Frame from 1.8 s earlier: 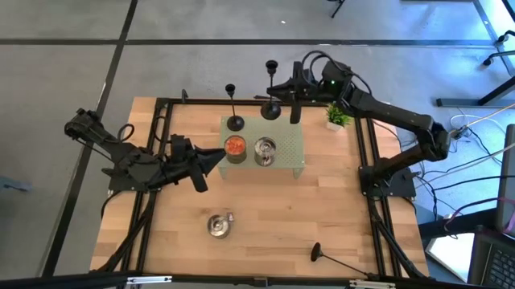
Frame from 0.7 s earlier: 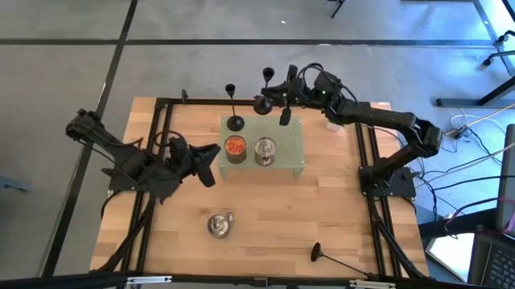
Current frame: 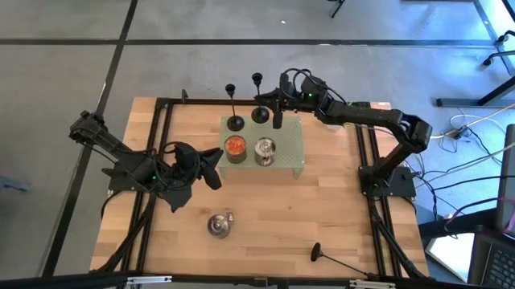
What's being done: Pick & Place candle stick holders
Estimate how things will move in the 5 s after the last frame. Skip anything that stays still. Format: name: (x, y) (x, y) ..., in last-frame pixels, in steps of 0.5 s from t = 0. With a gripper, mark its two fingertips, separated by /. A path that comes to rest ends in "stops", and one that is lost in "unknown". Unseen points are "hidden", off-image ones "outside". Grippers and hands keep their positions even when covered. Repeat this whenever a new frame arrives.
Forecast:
tall black candlestick holder: (259, 99) (262, 99) (264, 100) (265, 101) (265, 103) (264, 105) stops
robot's right gripper: (255, 98)/(255, 97) (261, 99)/(261, 99) (262, 100)/(262, 100) (261, 102)/(261, 101) (262, 103)/(262, 102) (261, 103)/(261, 103) (259, 106)/(259, 105) (259, 105)/(260, 103) (259, 106)/(260, 104) stops

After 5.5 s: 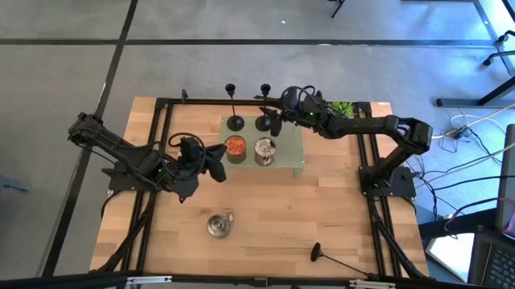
robot's left gripper: (224, 145)/(227, 147) (224, 144)/(227, 145) (224, 143)/(227, 145) (223, 139)/(226, 140) (222, 148)/(223, 151) (224, 201)/(223, 205) (224, 238)/(223, 242) (207, 229)/(208, 230) (205, 210)/(208, 214) (205, 215)/(208, 220) (208, 223)/(211, 227)
robot's right gripper: (259, 107)/(262, 101) (261, 111)/(265, 103) (265, 114)/(269, 106) (278, 120)/(283, 112) (283, 146)/(284, 139) (293, 184)/(288, 177) (294, 205)/(288, 198) (285, 215)/(281, 208) (282, 208)/(279, 201) (281, 205)/(279, 198) (280, 203)/(278, 195)

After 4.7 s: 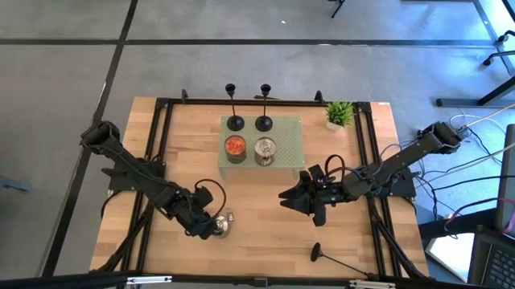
silver candle holder with handle: (220, 226) (224, 229) (227, 233) (237, 232) (235, 226) (229, 220) stops
robot's left gripper: (205, 215)/(209, 220) (211, 224)/(214, 228) (216, 222)/(216, 222) (228, 220)/(229, 220) (236, 215)/(236, 215) (217, 207)/(217, 207) (213, 211)/(216, 215) (214, 212)/(219, 218) (218, 207)/(223, 212) (218, 208)/(222, 212) (221, 214)/(225, 219)
robot's right gripper: (280, 204)/(278, 197) (280, 203)/(278, 195) (279, 203)/(278, 196) (283, 213)/(283, 204) (277, 221)/(278, 208) (274, 226)/(276, 213) (273, 223)/(274, 210) stops

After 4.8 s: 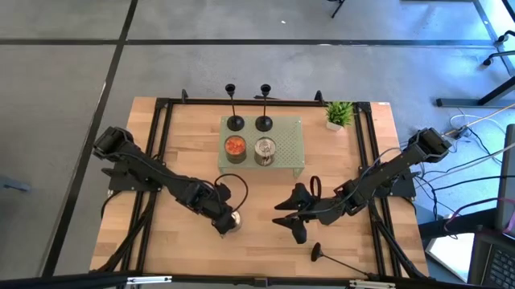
robot's left gripper: (218, 211)/(222, 216) (222, 217)/(222, 217) (224, 215)/(224, 215) (231, 217)/(231, 217) (220, 217)/(220, 217) (209, 233)/(209, 233) (207, 232)/(207, 232) (214, 223)/(214, 223) (225, 231)/(225, 231) (234, 226)/(234, 227) (234, 227)/(234, 227)
robot's right gripper: (272, 221)/(274, 209) (272, 221)/(274, 209) (272, 220)/(274, 208) (278, 225)/(280, 213) (269, 236)/(271, 224) (258, 241)/(260, 228) (254, 237)/(257, 224) (249, 237)/(253, 222) (244, 235)/(248, 218) (242, 230)/(247, 211) (238, 227)/(245, 209)

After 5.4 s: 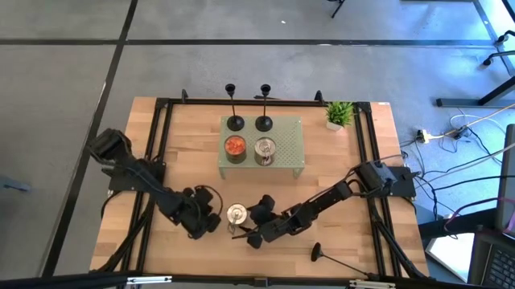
silver candle holder with handle: (237, 217) (240, 217) (243, 218) (243, 218) (241, 219) (237, 222) (232, 225) (233, 225) (254, 203) (292, 177) (294, 162)
robot's left gripper: (212, 209)/(212, 209) (227, 201)/(227, 201) (237, 205)/(237, 205) (238, 209)/(238, 209) (237, 212)/(237, 212) (233, 209)/(233, 209) (226, 200)/(226, 200) (218, 198)/(218, 198) stops
robot's right gripper: (239, 227)/(247, 209) (237, 223)/(245, 205) (236, 219)/(245, 201) (234, 219)/(244, 201) (233, 218)/(242, 202) (230, 223)/(238, 208) (225, 231)/(233, 214) (228, 234)/(236, 216) (248, 214)/(258, 196) (287, 187)/(300, 172) (291, 167)/(307, 155)

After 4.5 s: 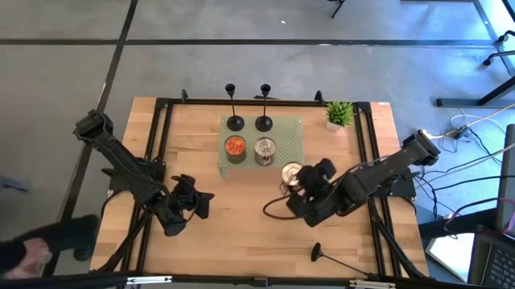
silver candle holder with handle: (292, 177) (294, 162) (295, 150) (296, 148) (295, 149) (293, 149) stops
robot's right gripper: (287, 187)/(300, 172) (291, 167)/(307, 155) (291, 158)/(308, 148) (289, 152)/(307, 145) (286, 154)/(303, 147) (284, 154)/(302, 147) (284, 155)/(302, 148) stops

